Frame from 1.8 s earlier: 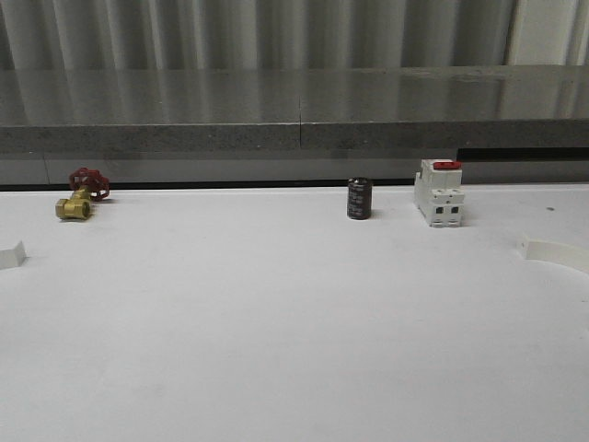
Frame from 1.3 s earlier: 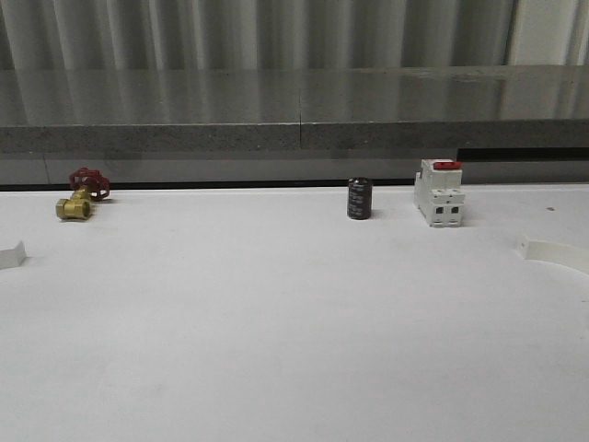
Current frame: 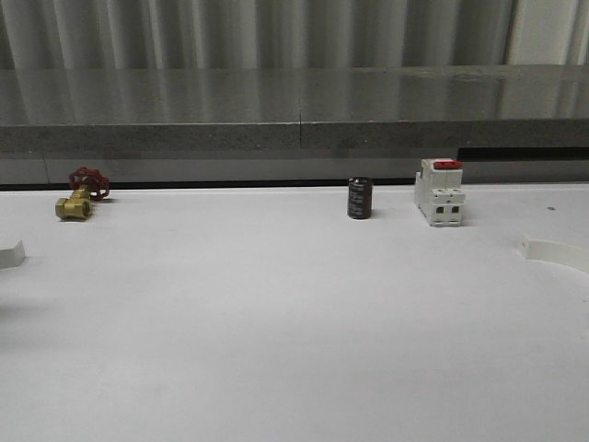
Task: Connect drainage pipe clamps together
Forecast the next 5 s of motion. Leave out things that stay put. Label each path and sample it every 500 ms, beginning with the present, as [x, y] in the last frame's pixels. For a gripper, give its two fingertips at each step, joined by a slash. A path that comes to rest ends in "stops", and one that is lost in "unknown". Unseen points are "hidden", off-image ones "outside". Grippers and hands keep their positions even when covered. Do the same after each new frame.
white half-ring pipe clamp: [11, 256] [11, 256] [17, 245] [110, 213] [201, 263] [202, 271] [202, 276] stops
robot's left gripper: outside outside outside [60, 198]/[77, 195] [164, 247]/[182, 244] [141, 215]/[183, 210] outside outside outside stops

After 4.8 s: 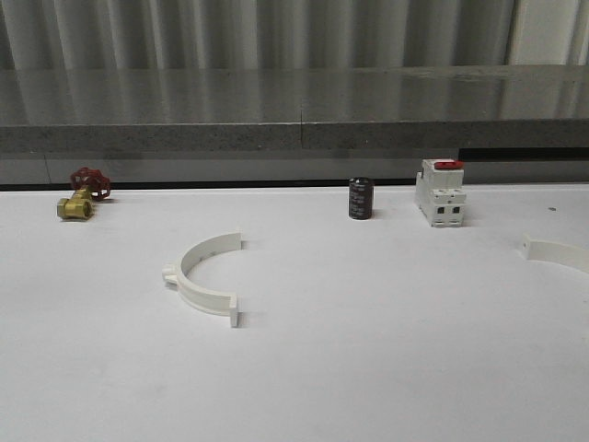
white half-ring pipe clamp: [560, 256] [560, 256] [560, 256] [561, 276] [532, 258] [443, 227] [348, 236] [295, 267] [282, 277] stops
robot's right gripper: outside outside outside outside outside [458, 228]/[482, 231] [354, 245]/[376, 247] [312, 275]/[334, 276] [300, 284]/[320, 284] [285, 280]/[322, 282] [339, 208]/[352, 205]

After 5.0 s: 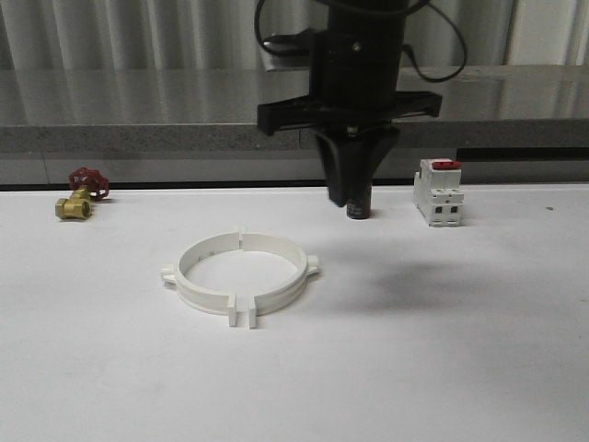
robot's right gripper: [339, 208]/[352, 205] [477, 161]/[477, 161] outside outside outside stops

